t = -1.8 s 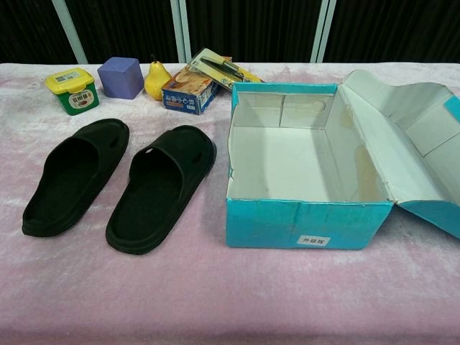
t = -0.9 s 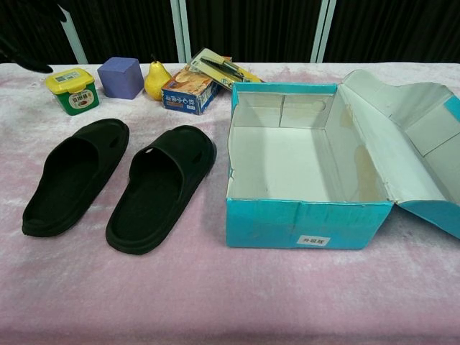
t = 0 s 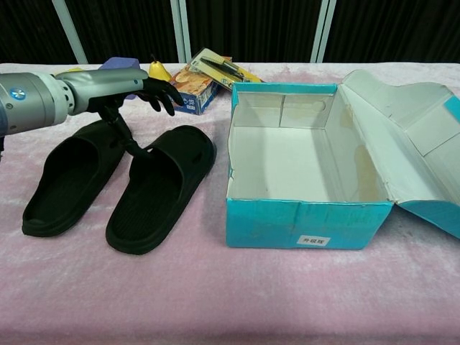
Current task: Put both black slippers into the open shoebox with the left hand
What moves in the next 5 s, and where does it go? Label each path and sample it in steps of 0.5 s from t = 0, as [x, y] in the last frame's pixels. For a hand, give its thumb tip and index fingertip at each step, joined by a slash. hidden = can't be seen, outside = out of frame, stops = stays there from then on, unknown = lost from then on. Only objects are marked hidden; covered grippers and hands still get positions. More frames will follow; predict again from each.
black slipper: [161, 188] [161, 189] [161, 189] [161, 166] [192, 94] [268, 64] [314, 100] [329, 135] [323, 155] [318, 154] [316, 152]
five-fingered robot hand: [152, 157]/[182, 104] [159, 165]/[191, 118] [164, 165]/[194, 127] [159, 131]/[185, 102] [153, 93]/[176, 65] [283, 37]/[305, 0] [303, 63]/[324, 23] [321, 107]/[337, 64] [309, 137]/[324, 95] [301, 149]/[319, 95] [297, 143]/[318, 78]

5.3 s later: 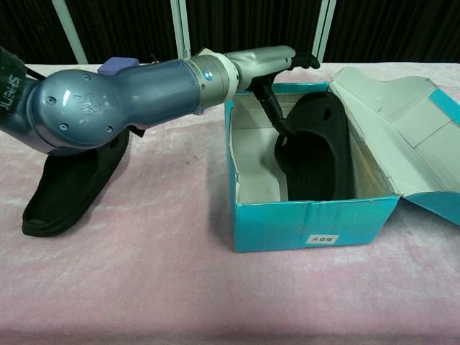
black slipper: [75, 177] [75, 177] [75, 177] [75, 177] [75, 177] [76, 179] [83, 182] [126, 146] [205, 88] [256, 95] [257, 118]
five-fingered robot hand: [295, 137]/[318, 66] [245, 88]/[277, 12] [112, 116]/[140, 50] [97, 150]/[127, 97] [84, 155]/[113, 100] [75, 160]/[105, 113] [87, 150]/[114, 121] [116, 113]/[135, 80] [186, 58]/[200, 13] [236, 63]/[250, 14] [241, 93]/[255, 44]

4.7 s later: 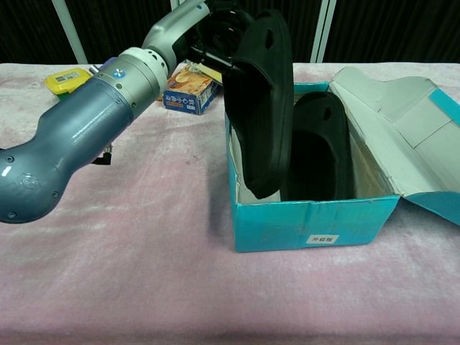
black slipper: [260, 103] [255, 128] [253, 141] [255, 144] [258, 145] [260, 145] [259, 146] [255, 149] stops
five-fingered robot hand: [242, 73]/[255, 24] [240, 106]/[255, 58] [239, 128]/[256, 75] [239, 138]/[261, 73] [247, 122]/[262, 57] [263, 96]/[262, 43] [294, 95]/[283, 64] [304, 113]/[292, 82] [287, 116]/[275, 86] [197, 66]/[184, 25] outside

